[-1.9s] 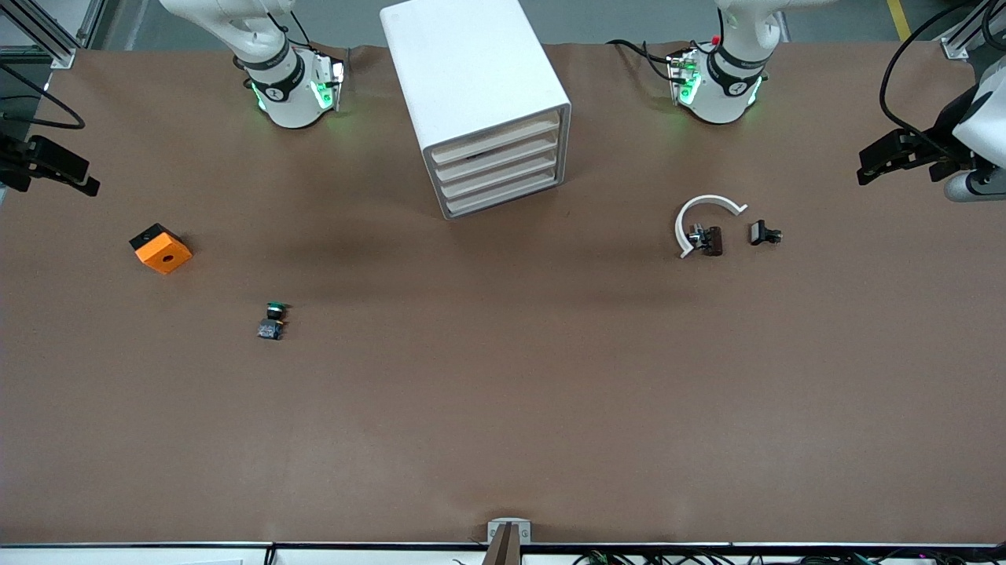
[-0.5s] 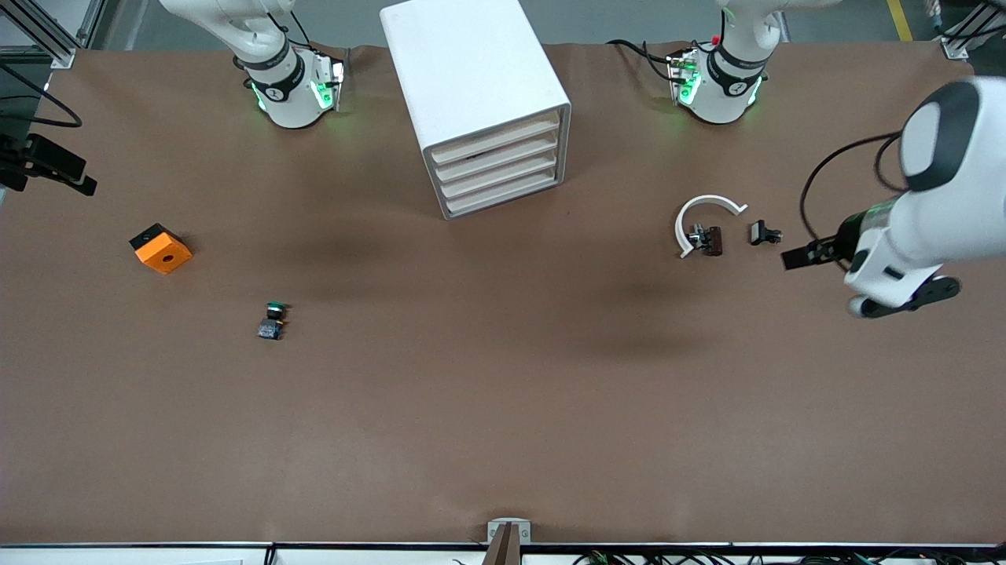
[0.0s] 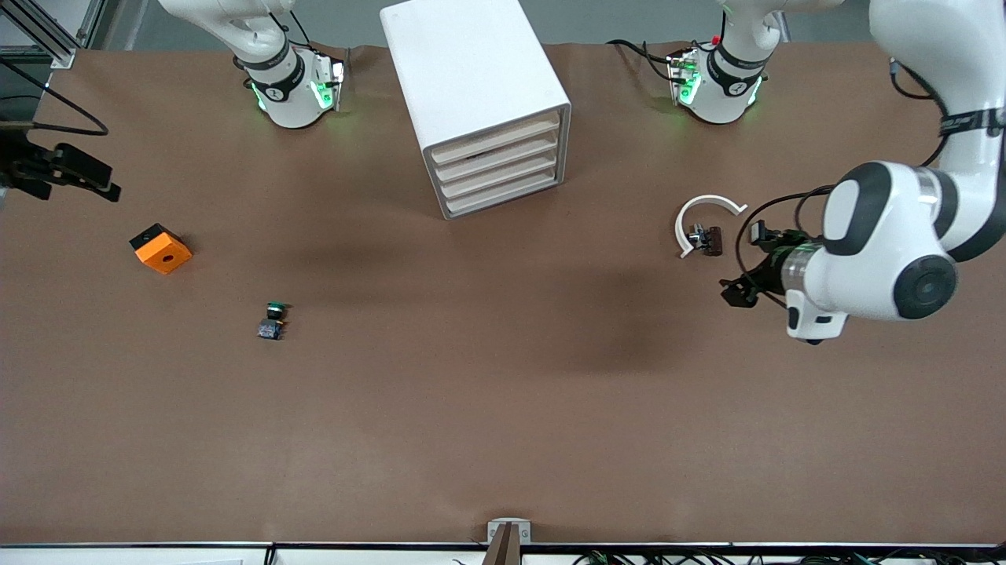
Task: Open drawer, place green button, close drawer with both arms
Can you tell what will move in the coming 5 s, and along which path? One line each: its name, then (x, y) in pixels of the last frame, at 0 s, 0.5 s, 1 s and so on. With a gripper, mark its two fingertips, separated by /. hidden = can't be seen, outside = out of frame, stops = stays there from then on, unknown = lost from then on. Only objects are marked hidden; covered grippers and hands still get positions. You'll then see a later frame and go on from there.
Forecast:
green push button: (272, 322) (272, 322) (272, 322) (272, 322) (272, 322) (272, 322) (272, 322) (272, 322) (269, 319) (264, 312) (271, 297)
white drawer: (487, 140) (487, 140) (487, 140) (487, 140) (487, 140) (487, 140) (488, 141) (494, 156) (503, 178) (508, 192) (512, 202)
robot's left gripper: (723, 283)/(758, 248) (651, 277)/(665, 235) (598, 256)/(600, 216) (551, 229)/(549, 196) (526, 198)/(521, 178) (515, 189)/(510, 170) (507, 178)/(505, 168) (515, 191)/(514, 187) (536, 231)/(535, 227) (547, 249)/(544, 240) (567, 288)/(559, 258)
robot's right gripper: (54, 194)/(118, 196) (96, 219)/(157, 219) (160, 277)/(212, 279) (188, 314)/(235, 320) (215, 326)/(257, 334) (232, 329)/(272, 337) (245, 322)/(284, 329) (251, 322)/(289, 328) (262, 324)/(282, 328) (261, 324)/(278, 327) (255, 300)/(273, 306)

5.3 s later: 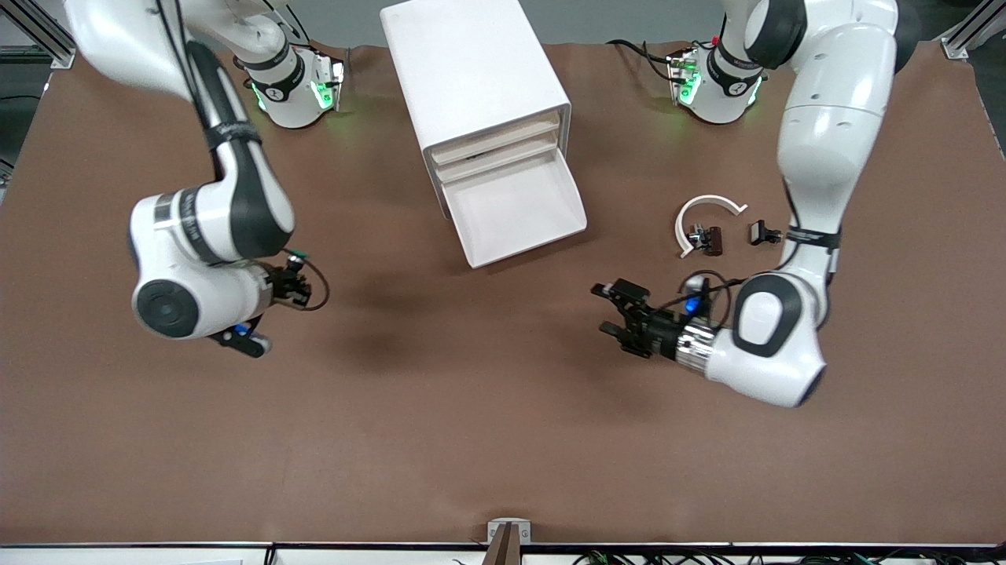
green push button: (291, 275) hidden hidden hidden hidden (512, 218) stops
robot's left gripper: (604, 326)/(596, 291) (701, 359)/(694, 311) (775, 360)/(774, 303) (808, 333)/(829, 288) (745, 307)/(789, 281) (689, 312)/(733, 295) (636, 296)/(679, 284) (600, 297)/(640, 284) (555, 292)/(592, 275) (524, 267)/(560, 250) (504, 245)/(539, 227)
robot's right gripper: (284, 270)/(303, 279) (398, 207)/(413, 222) (473, 196)/(482, 214) (499, 206)/(507, 223) (501, 211)/(509, 227) (505, 210)/(512, 226) (505, 200)/(521, 232) (483, 176)/(503, 218) (388, 135)/(420, 179) (238, 141)/(284, 167) (127, 165)/(180, 176)

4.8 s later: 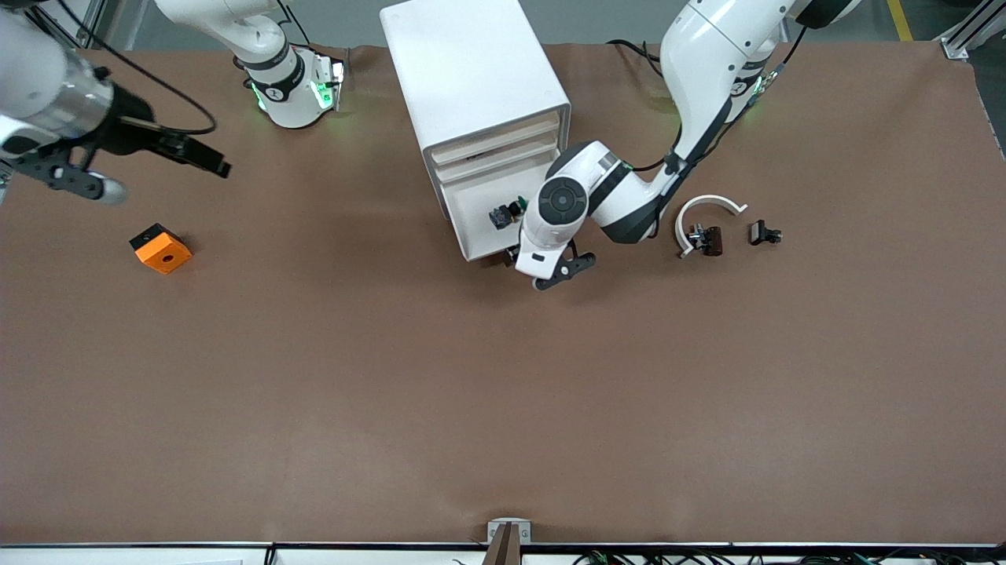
white drawer: (509, 196) (501, 176) (494, 156) (487, 140) stops
robot's left gripper: (515, 258)/(551, 240) (494, 231)/(529, 213) (484, 213)/(517, 194) (481, 206)/(513, 185) (503, 234)/(534, 208) (594, 318)/(621, 282) (696, 354)/(724, 312) (784, 338)/(818, 296) (853, 300)/(897, 263) (908, 232)/(969, 206) (921, 192)/(990, 175)
robot's right gripper: (176, 154)/(226, 171) (78, 169)/(132, 176) (19, 167)/(84, 176) stops

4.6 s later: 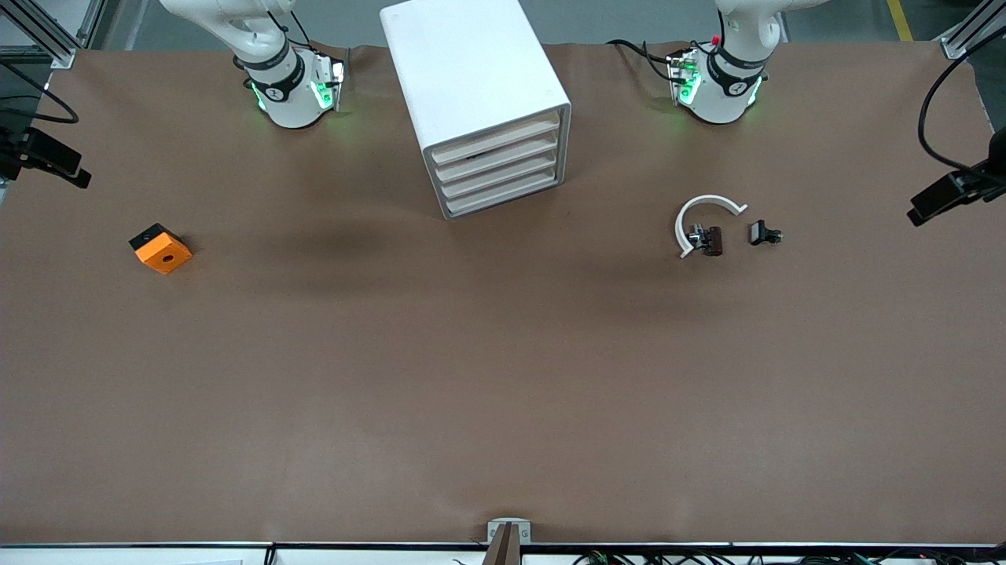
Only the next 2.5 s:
robot's left gripper: (915, 219)/(980, 196) (919, 186)/(989, 170) (902, 178)/(972, 168) (870, 176)/(938, 174) stops

